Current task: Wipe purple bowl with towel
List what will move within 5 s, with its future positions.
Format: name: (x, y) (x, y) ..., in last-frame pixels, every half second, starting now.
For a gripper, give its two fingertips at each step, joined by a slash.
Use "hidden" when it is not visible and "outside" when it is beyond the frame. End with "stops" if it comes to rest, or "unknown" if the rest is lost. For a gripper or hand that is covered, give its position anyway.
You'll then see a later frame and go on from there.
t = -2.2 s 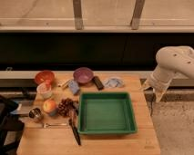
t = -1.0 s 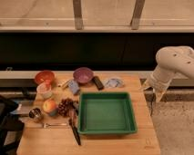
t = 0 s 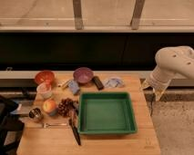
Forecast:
robot's right gripper: (143, 89)/(161, 100) (133, 76)/(150, 86) (132, 76)/(148, 85) (136, 77)/(152, 87) (122, 73)/(136, 83) (112, 69)/(125, 78) (112, 71)/(125, 79) (110, 70)/(124, 77) (110, 70)/(124, 77) (107, 71)/(121, 76) (109, 74)/(122, 78)

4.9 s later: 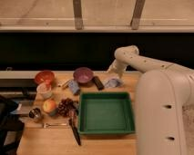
light blue towel: (114, 83) (113, 83) (112, 83) (112, 83) (112, 82) (111, 81) (110, 78) (110, 67) (99, 62) (90, 64) (82, 66)
robot's right gripper: (109, 73)/(122, 77) (107, 76)/(120, 79) (105, 80)/(118, 83) (107, 81)/(120, 85) (112, 83)/(117, 84) (113, 83)/(113, 84) (114, 77)/(115, 77) (114, 68)/(115, 69) (102, 62)/(103, 63) (86, 65)/(87, 65) (84, 66)/(85, 66)

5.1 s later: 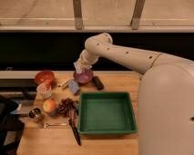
light blue towel: (80, 67) (77, 70) (75, 74) (80, 77) (83, 77) (83, 77) (83, 78) (82, 76) (81, 77) (82, 77) (82, 76)
robot's right gripper: (84, 66)/(85, 66) (80, 68)/(81, 68) (79, 74)/(80, 74) (83, 76)/(84, 76) (86, 75)/(87, 75) (87, 77)/(88, 77) (87, 79)/(87, 79) (85, 76)/(86, 76) (82, 76)/(83, 76) (85, 77)/(86, 77) (86, 73)/(87, 74)

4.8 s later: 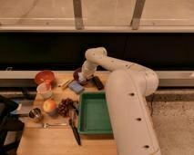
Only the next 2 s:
light blue towel: (83, 77) (79, 73) (80, 77) (84, 77) (81, 76)
robot's right gripper: (86, 76)/(87, 76) (82, 72)/(83, 72) (82, 75)/(82, 75) (89, 76)/(90, 76) (84, 74)/(85, 74)

